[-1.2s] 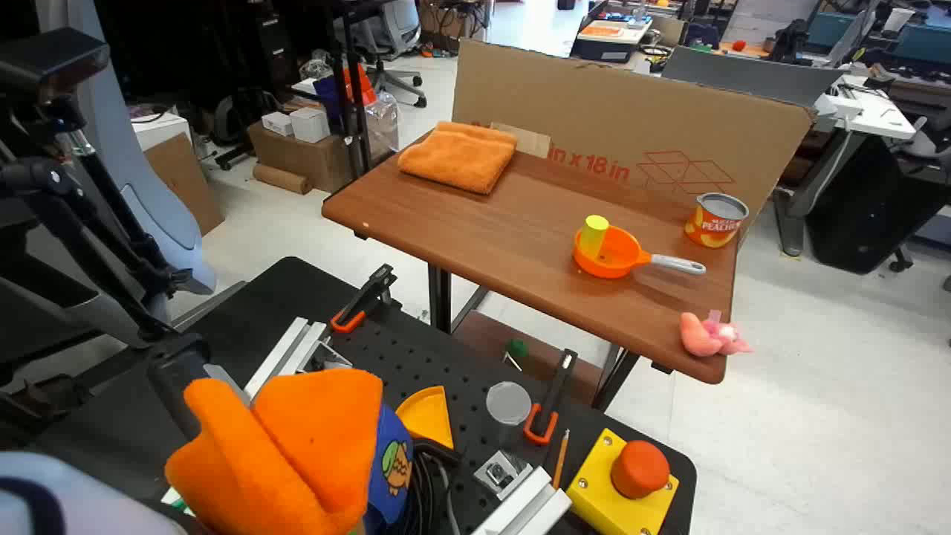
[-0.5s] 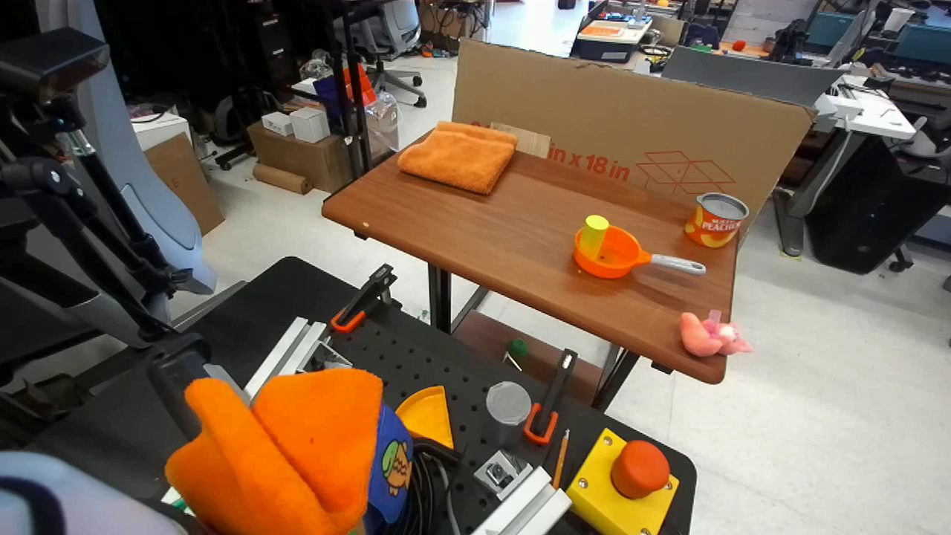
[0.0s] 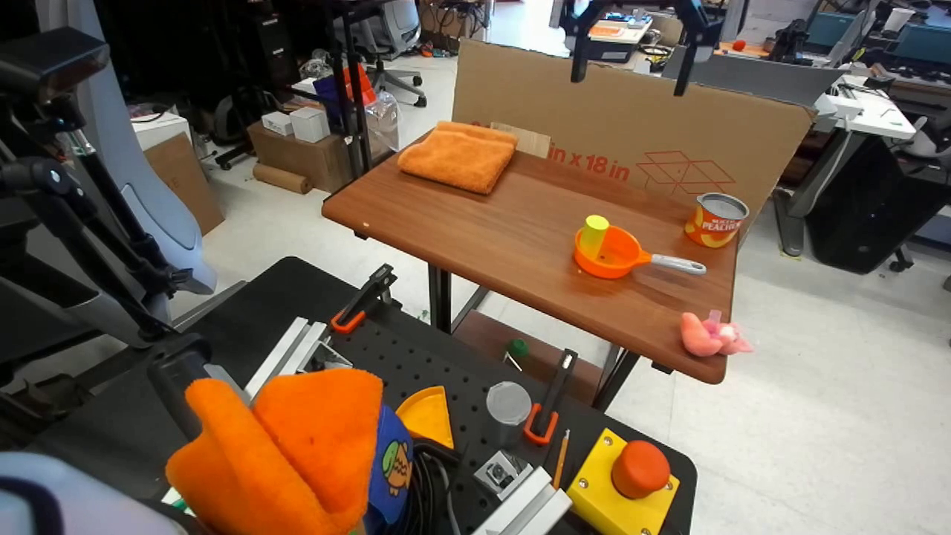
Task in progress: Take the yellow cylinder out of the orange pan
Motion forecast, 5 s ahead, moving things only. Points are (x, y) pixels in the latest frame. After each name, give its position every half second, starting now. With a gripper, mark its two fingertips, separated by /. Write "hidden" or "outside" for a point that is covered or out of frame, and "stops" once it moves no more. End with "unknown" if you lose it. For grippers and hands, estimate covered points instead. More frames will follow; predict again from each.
yellow cylinder: (593, 238) (592, 238) (592, 238) (592, 238) (592, 238) (593, 238) (595, 234) (584, 213) (532, 203) (520, 217) (516, 229)
gripper: (679, 93)/(584, 83) (683, 196)/(606, 182) (678, 232)/(608, 219) (666, 225)/(598, 214) (648, 226)/(582, 216) (631, 236)/(576, 227) (608, 239)/(579, 234) (613, 206)/(580, 201) (543, 201)/(510, 194) (536, 218)/(508, 211) (528, 228)/(501, 222)

